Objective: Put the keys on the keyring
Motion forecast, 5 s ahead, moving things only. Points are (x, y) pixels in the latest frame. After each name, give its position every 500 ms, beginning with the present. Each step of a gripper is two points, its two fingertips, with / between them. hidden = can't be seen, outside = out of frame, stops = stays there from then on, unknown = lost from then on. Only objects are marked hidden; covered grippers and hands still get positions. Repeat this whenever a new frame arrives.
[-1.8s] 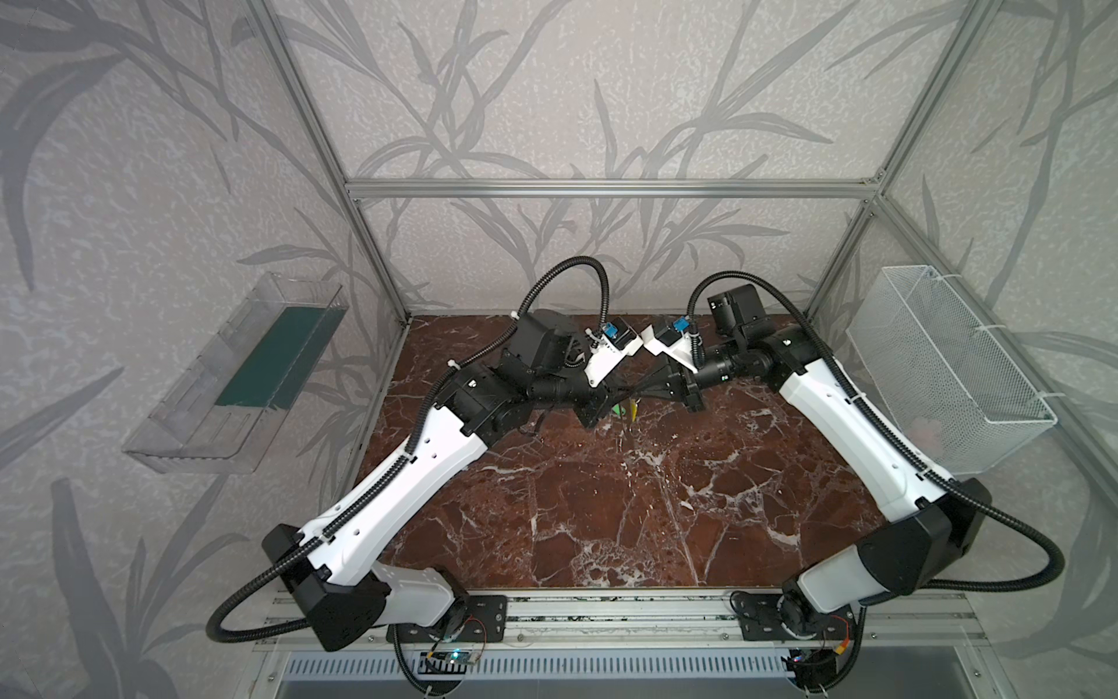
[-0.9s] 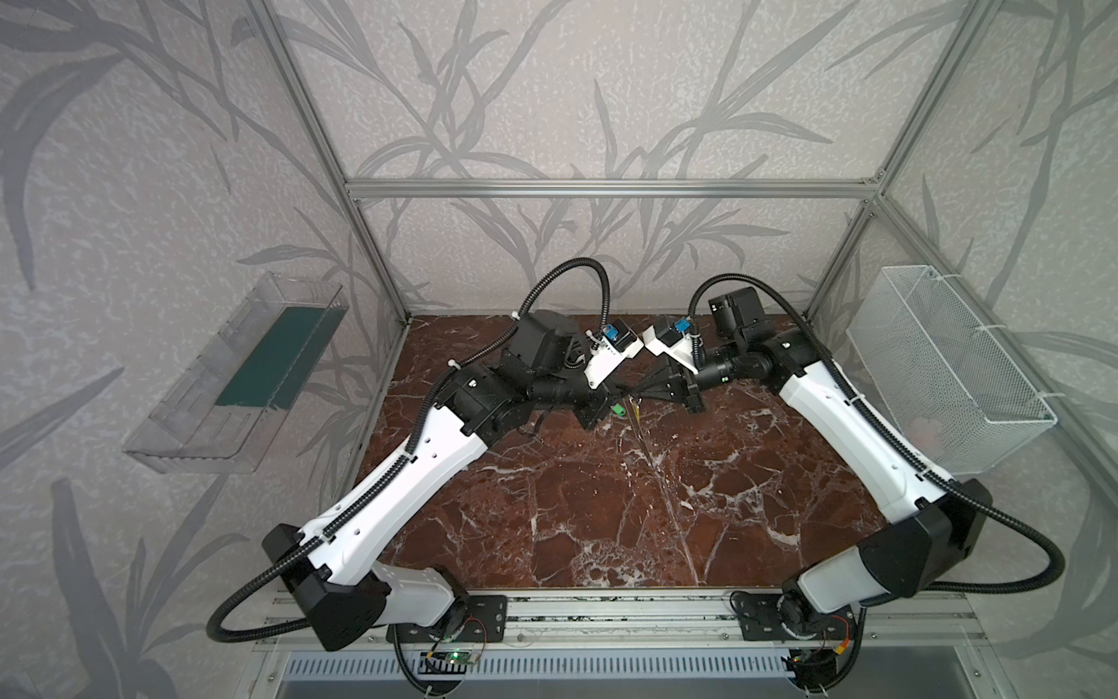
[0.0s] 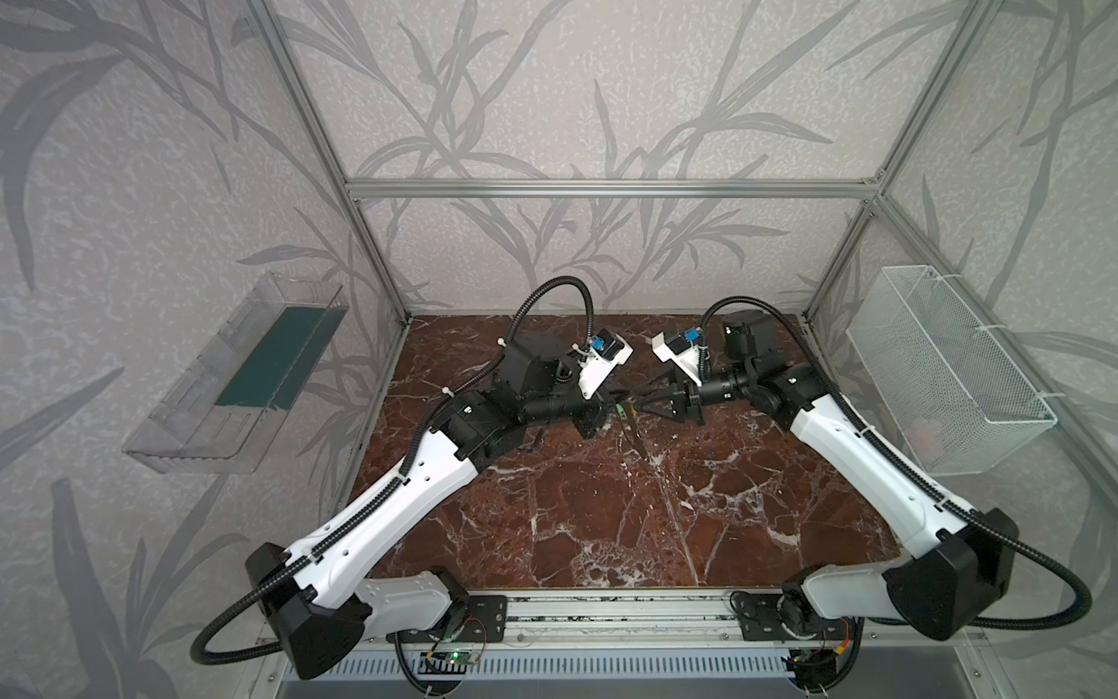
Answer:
metal plate with keyring: (629, 425) (621, 422) (617, 420) (619, 411) (627, 406) (627, 405) (628, 404) stops
right gripper: (631, 393)/(636, 407) (633, 393)/(636, 402) (634, 393)/(636, 398) (633, 390)/(635, 401) (638, 381)/(641, 399) (639, 376)/(644, 393) (636, 377)/(643, 392) (634, 377)/(641, 391) (632, 379)/(636, 386) (634, 377)/(636, 383) (636, 370)/(638, 376)

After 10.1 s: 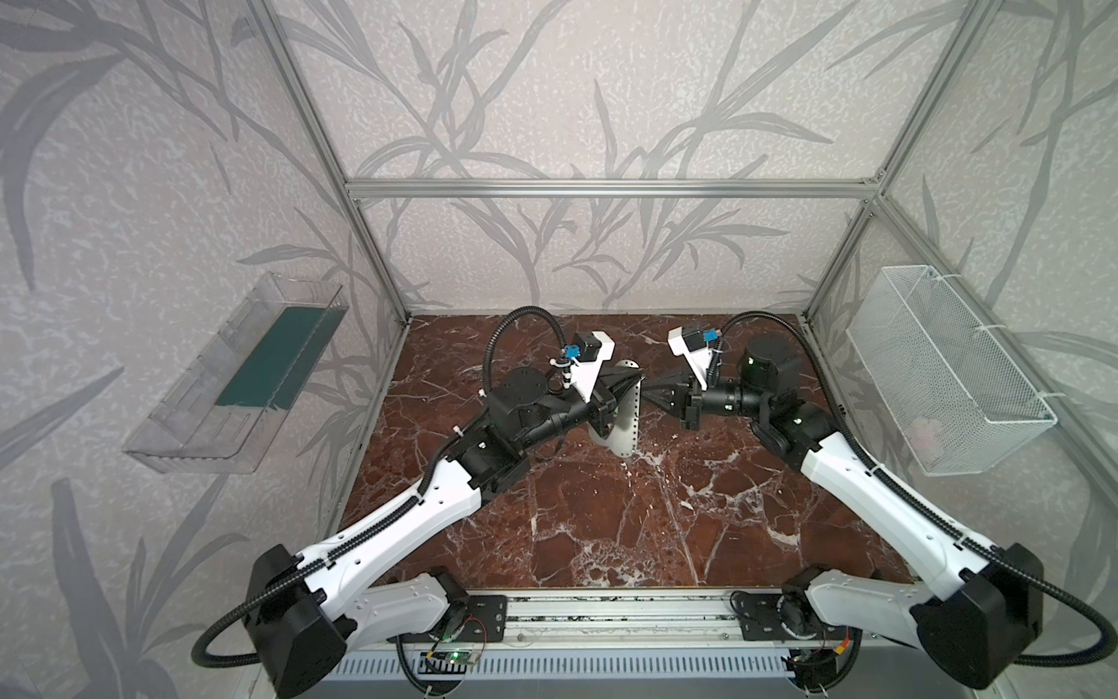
left gripper: (641, 372)/(636, 379) (641, 370)/(634, 379) (645, 376)/(638, 383) (645, 377)/(639, 383) (646, 381)/(641, 386) (645, 377)/(640, 384) (642, 374)/(637, 381) (633, 371)/(628, 378) (620, 369)/(616, 376) stops
right gripper: (641, 390)/(641, 395) (634, 391)/(636, 397) (636, 400)/(632, 412) (662, 379)/(660, 397) (652, 376)/(655, 390) (645, 379)/(647, 387) (641, 378)/(642, 385) stops

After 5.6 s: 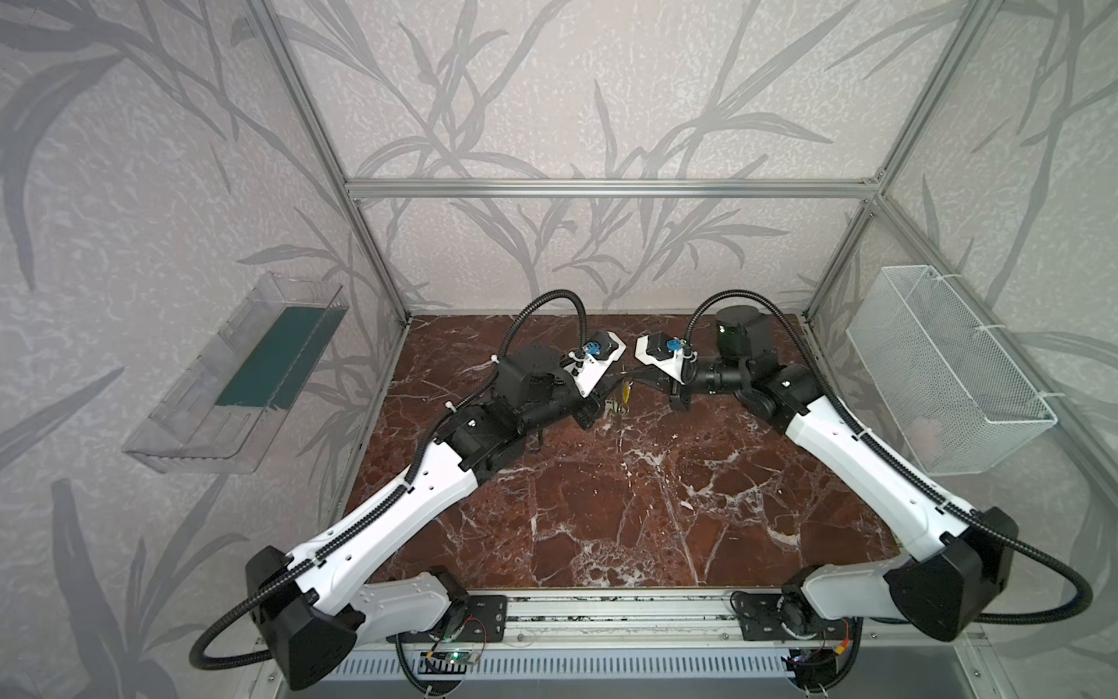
right gripper: (631, 376)/(632, 381) (631, 376)/(632, 381) (631, 376)/(632, 381) (631, 374)/(634, 382) (634, 378)/(637, 389) (639, 387)/(639, 398) (637, 389)/(639, 396) (636, 393)/(637, 400) (634, 397)/(636, 404) (640, 393)/(642, 399) (647, 389)/(649, 394)

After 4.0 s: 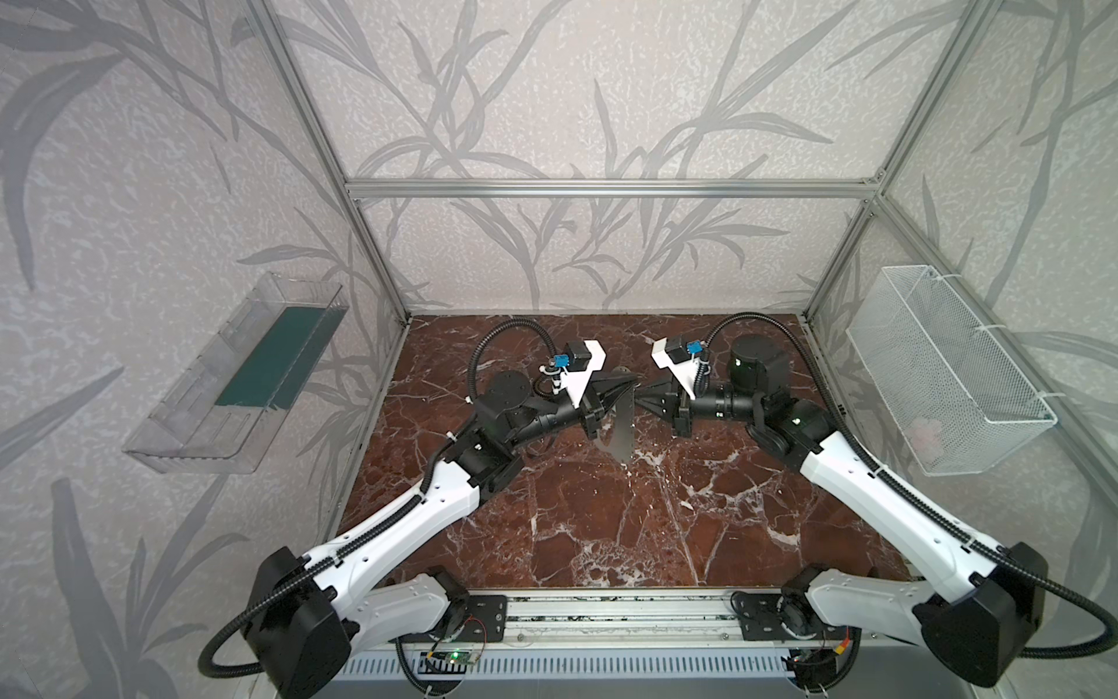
yellow-tagged key: hidden hidden (643, 391) (647, 384) (651, 376) (656, 367) (659, 361) stops
metal plate with keyring: (617, 423) (621, 419) (626, 415) (631, 407) (637, 397) (642, 388) (647, 383) (652, 384) stops
left gripper: (636, 379)/(631, 386) (635, 381)/(630, 388) (634, 382)/(629, 389) (633, 385)/(627, 392) (631, 387)/(626, 394) (629, 389)/(624, 396) (627, 405)/(622, 412) (633, 415)/(628, 422) (642, 424)/(638, 431) (648, 430)/(645, 437) (651, 429)/(646, 436)
right gripper: (634, 397)/(636, 404) (640, 393)/(642, 399) (647, 389)/(649, 394) (652, 381)/(654, 386) (656, 372)/(658, 377) (661, 363)/(663, 369) (664, 358)/(666, 365) stops

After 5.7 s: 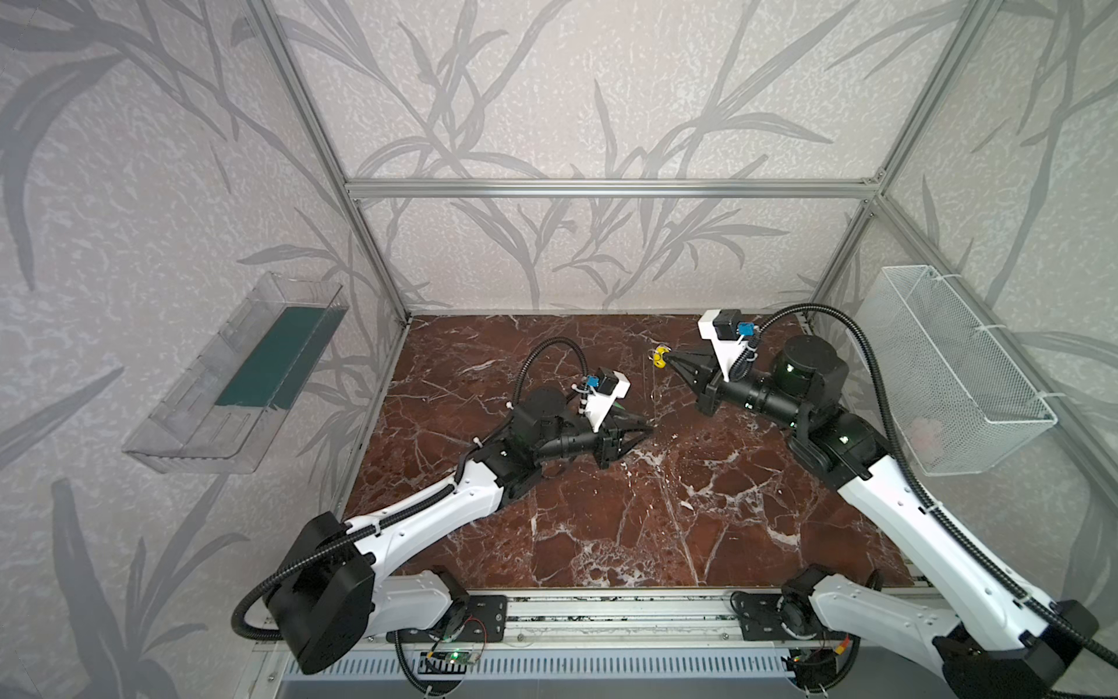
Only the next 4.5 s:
yellow-tagged key: (660, 356) (660, 356) (660, 356) (660, 356) (664, 356) (667, 356) (671, 361) (670, 372) (669, 380) (667, 390)
left gripper: (655, 425)/(652, 432) (653, 423)/(652, 430) (655, 419)/(652, 426) (657, 419)/(653, 425) (651, 413)/(647, 419) (645, 407)/(641, 414) (641, 405)/(637, 412) (634, 397)/(631, 404) (624, 389)/(621, 396) (620, 384)/(617, 391)
right gripper: (666, 353)/(666, 360) (666, 353)/(666, 360) (666, 353)/(666, 360) (666, 353)/(666, 360) (669, 353)/(669, 360) (673, 353)/(673, 360) (676, 359)/(676, 365) (677, 370)/(677, 376) (676, 378)/(676, 385) (674, 389)/(674, 396)

